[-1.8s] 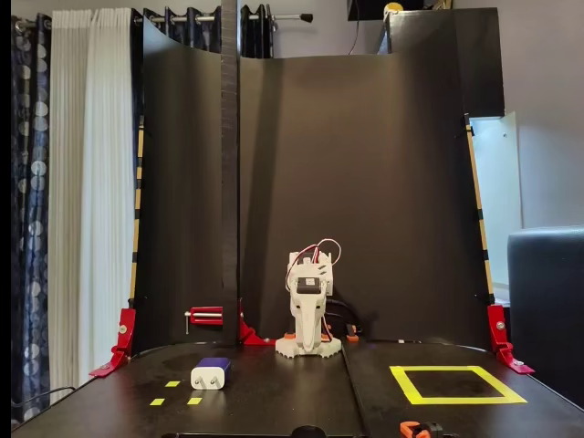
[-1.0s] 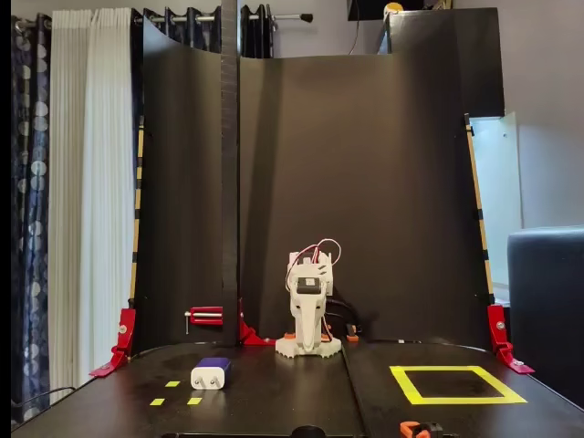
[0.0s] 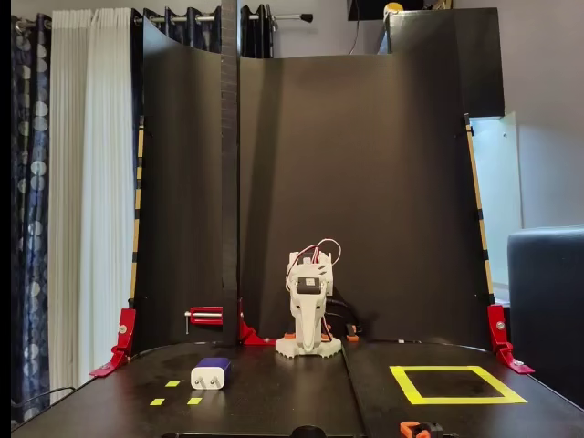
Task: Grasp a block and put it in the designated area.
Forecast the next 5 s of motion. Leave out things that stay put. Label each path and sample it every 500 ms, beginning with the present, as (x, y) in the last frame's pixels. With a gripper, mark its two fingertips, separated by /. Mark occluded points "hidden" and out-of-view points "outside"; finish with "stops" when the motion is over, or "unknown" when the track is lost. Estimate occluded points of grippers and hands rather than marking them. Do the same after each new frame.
gripper: (311, 354)/(311, 354) (313, 354)/(313, 354) (312, 354)/(312, 354) (306, 350)/(306, 350) (291, 313)/(291, 313) (286, 294)/(286, 294) (270, 324)/(270, 324) (242, 319)/(242, 319) (211, 340)/(211, 340) (194, 346)/(194, 346) (193, 347)/(241, 354)

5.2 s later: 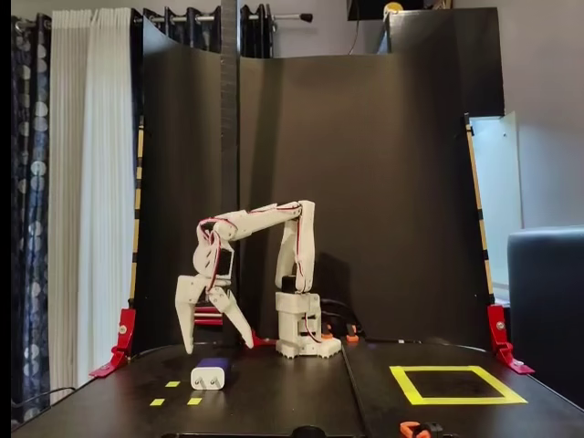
blue and white charger block: (211, 373) (211, 373) (211, 373) (210, 373) (207, 372) (215, 355) (228, 341) (261, 344) (322, 348) (382, 351) (425, 347)
gripper: (192, 349)/(246, 356) (190, 367)/(245, 371) (189, 379)/(245, 381) (188, 387)/(225, 390) (189, 387)/(222, 389) (200, 362)/(232, 365) (207, 348)/(239, 351) (240, 356)/(274, 359) (300, 359)/(336, 360) (366, 364)/(403, 364) (415, 356)/(451, 357)

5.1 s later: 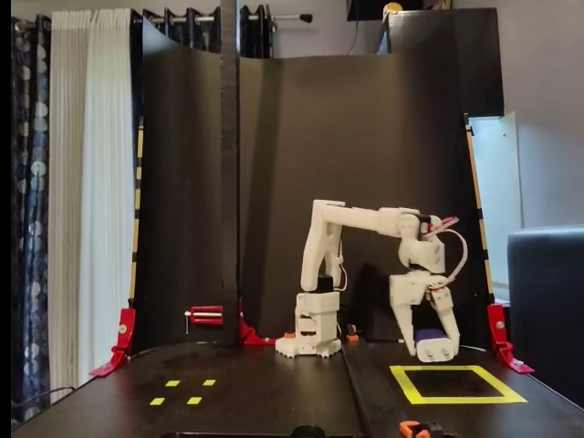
blue and white charger block: (433, 346) (443, 359) (446, 372) stops
gripper: (418, 357)/(454, 358) (426, 368)/(460, 370) (429, 385)/(464, 387) (430, 388)/(468, 391) (424, 381)/(477, 387) (420, 340)/(473, 344) (417, 336)/(449, 338) (417, 336)/(418, 336) (390, 330)/(391, 330) (302, 304)/(302, 304) (279, 283)/(279, 283)

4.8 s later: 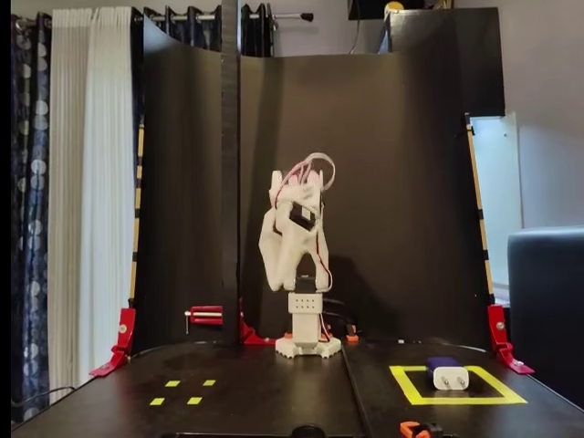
gripper: (277, 289)/(278, 289) (281, 271)/(281, 270) (295, 280)/(295, 280) (303, 307)/(303, 307) (311, 328)/(311, 328) (315, 348)/(315, 348) (316, 354)/(316, 354) stops

